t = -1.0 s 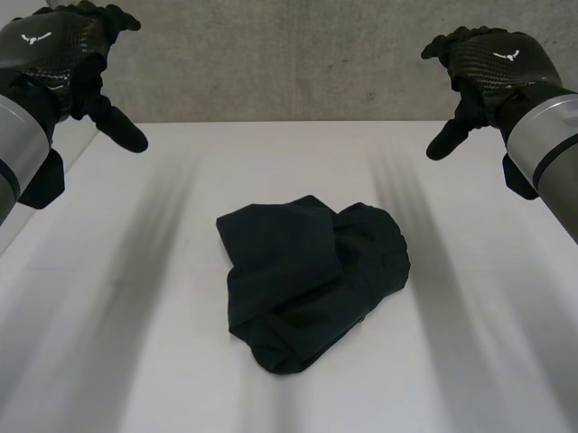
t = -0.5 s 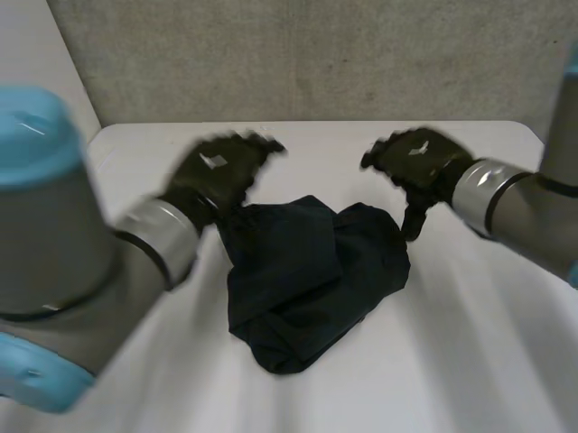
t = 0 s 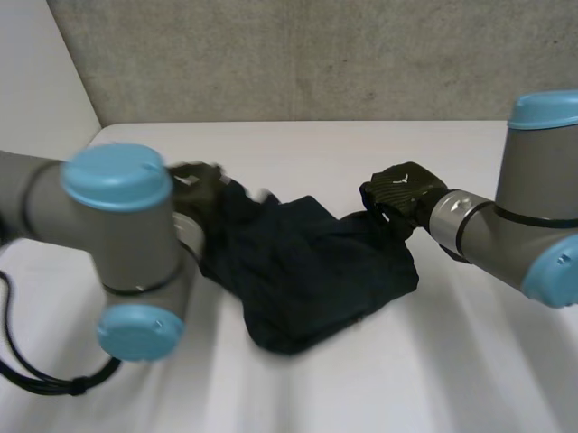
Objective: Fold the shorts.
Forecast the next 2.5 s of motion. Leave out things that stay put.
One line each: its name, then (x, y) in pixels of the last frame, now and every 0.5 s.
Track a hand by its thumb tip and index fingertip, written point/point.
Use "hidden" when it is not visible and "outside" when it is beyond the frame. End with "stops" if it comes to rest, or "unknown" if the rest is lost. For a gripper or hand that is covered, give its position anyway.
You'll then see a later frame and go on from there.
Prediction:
dark shorts: (300, 264) (260, 265) (260, 265) (248, 72) (260, 234) (254, 257)
left robot hand: (227, 224)/(229, 190) (136, 228)/(139, 160) (240, 284)/(256, 252) outside (169, 262)/(173, 234) (176, 246)/(191, 166)
right robot hand: (387, 234)/(367, 205) (391, 254)/(353, 178) (355, 236)/(335, 222) outside (368, 255)/(348, 222) (357, 295)/(344, 271)

